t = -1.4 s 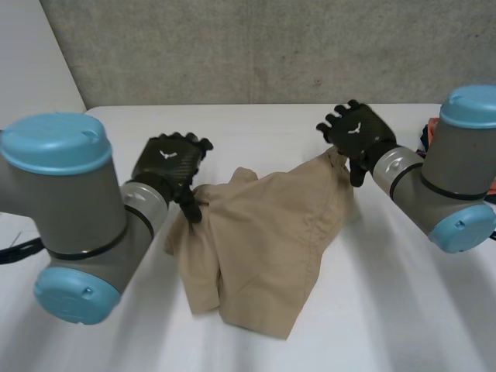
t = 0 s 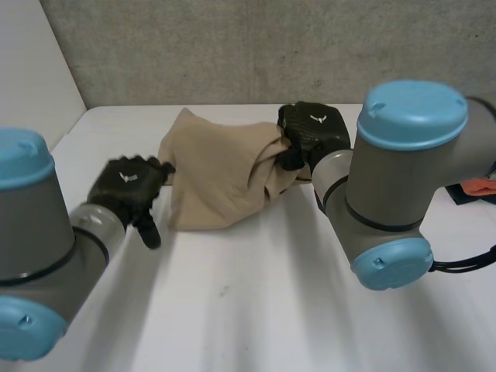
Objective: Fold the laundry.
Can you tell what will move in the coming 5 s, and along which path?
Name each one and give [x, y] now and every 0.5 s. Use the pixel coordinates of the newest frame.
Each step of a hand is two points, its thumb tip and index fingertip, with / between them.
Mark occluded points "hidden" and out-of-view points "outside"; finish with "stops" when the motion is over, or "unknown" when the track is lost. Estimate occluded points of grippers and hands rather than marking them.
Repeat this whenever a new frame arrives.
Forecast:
khaki shorts: [228, 170] [223, 173] [221, 161] [210, 161] [215, 54] [248, 149] [252, 173] [257, 198] [257, 204] [239, 108] [180, 113]
left robot hand: [154, 244]/[172, 170] [203, 256]/[195, 197] [142, 165]/[140, 140] [119, 95]/[119, 78] outside [147, 187]/[153, 172] [146, 150]/[149, 134] [132, 203]/[144, 185] [134, 186]/[149, 168] [104, 72]/[113, 54] outside
right robot hand: [279, 160]/[283, 139] [231, 154]/[240, 124] [283, 138]/[295, 116] [320, 124]/[311, 100] outside [323, 234]/[305, 175] [322, 241]/[305, 189] [350, 263]/[327, 227] [361, 216]/[340, 192] [354, 86]/[343, 64] [354, 16]/[348, 2]

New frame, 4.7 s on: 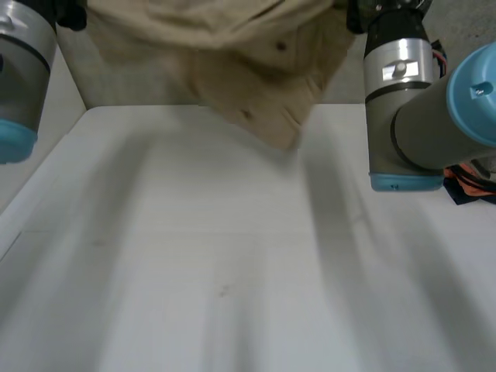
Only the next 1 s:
khaki shorts: [229, 50] [147, 155] [192, 66]
right robot hand: [353, 26]/[346, 4] [354, 9]/[350, 0] outside

